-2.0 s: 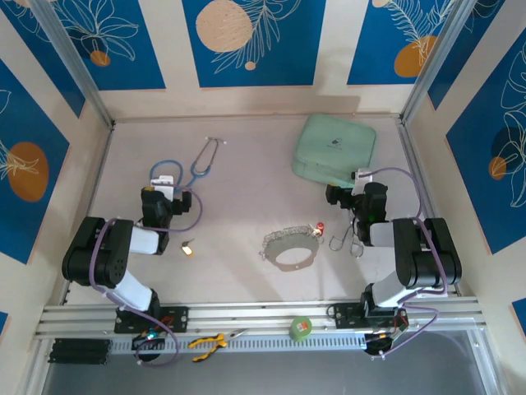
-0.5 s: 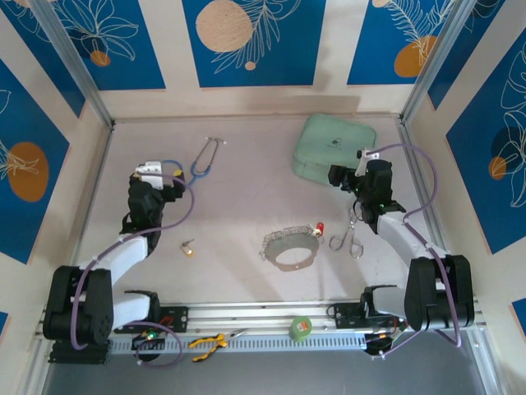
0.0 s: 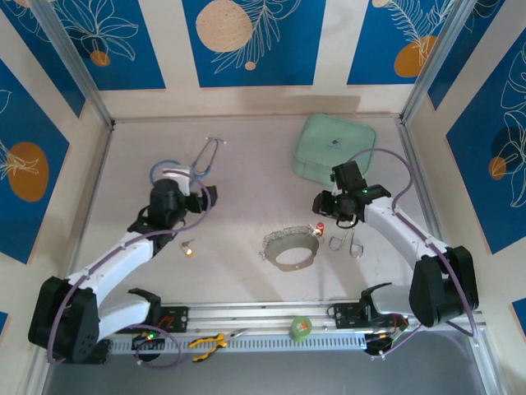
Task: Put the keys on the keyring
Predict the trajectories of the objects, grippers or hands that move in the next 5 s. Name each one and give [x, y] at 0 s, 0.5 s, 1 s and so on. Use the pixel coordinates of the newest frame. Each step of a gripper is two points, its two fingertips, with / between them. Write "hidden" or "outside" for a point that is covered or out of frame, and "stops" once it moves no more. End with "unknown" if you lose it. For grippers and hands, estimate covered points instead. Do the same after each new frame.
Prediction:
metal keyring plate with small rings: [291, 249] [291, 249] [291, 249] [291, 249] [291, 249] [290, 245] [287, 227] [268, 226] [261, 227] stops
key with red tag: [318, 229] [318, 229] [318, 229] hidden hidden hidden hidden [254, 221] [257, 220] [259, 222] [262, 219]
robot's left gripper: [185, 185]/[211, 187] [228, 219]/[251, 224] [228, 224]/[251, 228] [227, 224]/[250, 228] [225, 225]/[249, 229] [222, 224]/[246, 227] [211, 204]/[237, 215] [229, 194]/[244, 215] [249, 212]/[255, 239] [253, 214]/[260, 241] [257, 225]/[260, 245]
robot's right gripper: [318, 208]/[329, 211] [313, 226]/[320, 228] [315, 230]/[320, 231] [313, 231]/[319, 231] [314, 233]/[317, 233] [315, 233]/[315, 233] [298, 204]/[298, 204] [269, 208]/[269, 208] [265, 215]/[265, 214] stops

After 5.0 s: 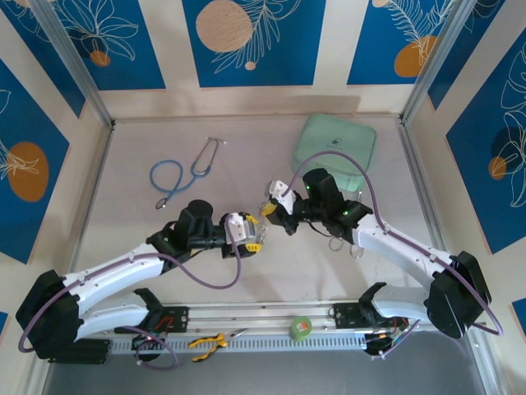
metal keyring plate with small rings: [261, 228] [262, 229] [263, 240] [261, 243] [260, 247] [260, 247] [259, 246] [258, 246] [258, 247] [255, 244] [247, 238]
key with red tag: [262, 219] [259, 215] [258, 226] [256, 231] hidden hidden hidden hidden hidden hidden hidden
robot's left gripper: [257, 225]/[260, 245] [250, 228]/[253, 242] [248, 226]/[253, 238] [253, 231]/[255, 239] [254, 233]/[255, 238] [254, 235]/[255, 236] [254, 234]/[254, 235] [254, 235]/[254, 235] [254, 233]/[255, 238] [254, 235]/[254, 235] [246, 214]/[246, 214]
robot's right gripper: [264, 213]/[264, 213] [264, 211]/[265, 211] [263, 223]/[263, 223] [259, 231]/[259, 230] [256, 233]/[256, 233] [256, 235]/[256, 233] [265, 237]/[265, 227] [259, 234]/[259, 233] [259, 235]/[259, 235] [259, 236]/[259, 230] [257, 238]/[257, 237]

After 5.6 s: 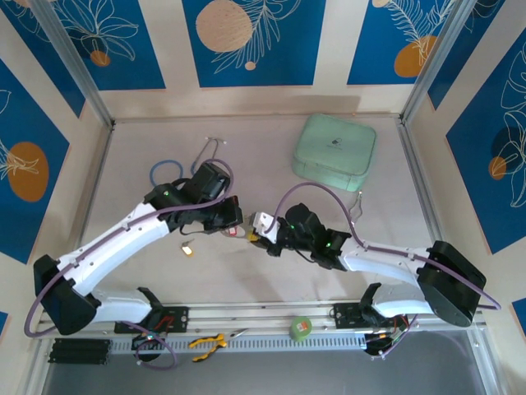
metal keyring plate with small rings: [237, 230] [234, 240] [239, 243] [241, 244] [240, 244] [239, 244] [236, 242] [237, 241] [239, 242] [242, 243] [245, 242]
key with red tag: [233, 231] [231, 246] [238, 251] [243, 251] [241, 252] [241, 252] [235, 251] [234, 250] [240, 252] [245, 253] [247, 253]
robot's left gripper: [239, 220]/[240, 220] [244, 238]/[244, 238] [245, 238]/[246, 237] [244, 238]/[245, 237] [245, 237]/[245, 237] [244, 238]/[245, 237] [239, 238]/[244, 229] [216, 193]/[228, 190] [233, 220]/[235, 229] [245, 232]/[245, 238] [247, 235]/[247, 236]

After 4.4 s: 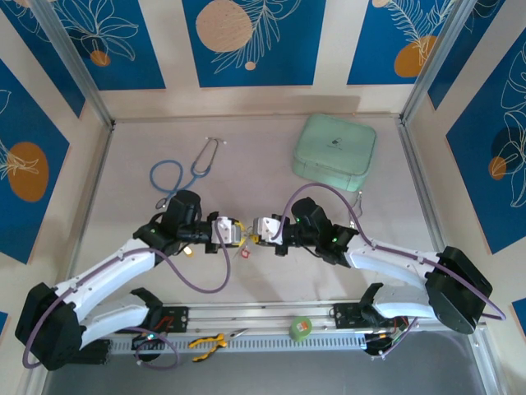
robot's left gripper: [244, 231]/[244, 239] [246, 235]/[246, 236] [247, 236]/[247, 236] [247, 235]/[247, 236] [246, 235]/[246, 236] [221, 202]/[235, 223] [181, 231]/[200, 228] [178, 211]/[193, 216] [175, 229]/[185, 240] [179, 243]/[185, 250] [181, 242]/[185, 247]

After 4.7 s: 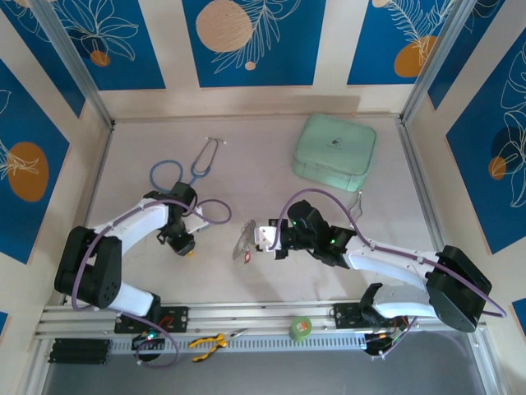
key with yellow tag: [187, 248] [187, 248] [187, 248] [191, 235] [196, 211] [216, 211] [227, 217] [233, 223] stops
key with red tag: [247, 257] [247, 257] [247, 258] [247, 257] [247, 254] [240, 256] [238, 253] [235, 249] [232, 246] stops
robot's left gripper: [179, 244]/[185, 251] [180, 241]/[184, 246] [182, 242]/[183, 245] [183, 234]/[183, 234] [194, 203]/[195, 203] [212, 207]/[212, 207] [228, 213]/[228, 213] [233, 217]/[233, 216] stops
robot's right gripper: [252, 239]/[252, 239] [252, 240]/[252, 240] [252, 240]/[252, 240] [252, 240]/[252, 240] [252, 237]/[252, 237] [241, 236]/[241, 235] [238, 235]/[238, 235] [236, 231]/[236, 231] [237, 226]/[237, 226] stops

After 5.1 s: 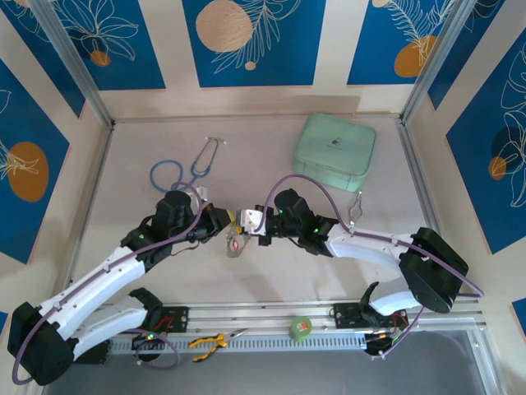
key with yellow tag: [234, 225] [234, 226] [233, 227] [233, 228] [235, 230] [236, 232] [238, 232] [240, 233] stops
key with red tag: [236, 244] [236, 244] [236, 244] [240, 247] [241, 246] [239, 247] [240, 246] [242, 244] [247, 245] stops
robot's left gripper: [233, 219]/[233, 219] [235, 219]/[235, 219] [231, 221]/[232, 221] [231, 221]/[231, 221] [232, 223]/[232, 223] [232, 224]/[232, 224] [230, 225]/[230, 225] [214, 223]/[225, 221] [224, 219]/[229, 227] [235, 232]/[237, 239] [236, 229]/[237, 233]

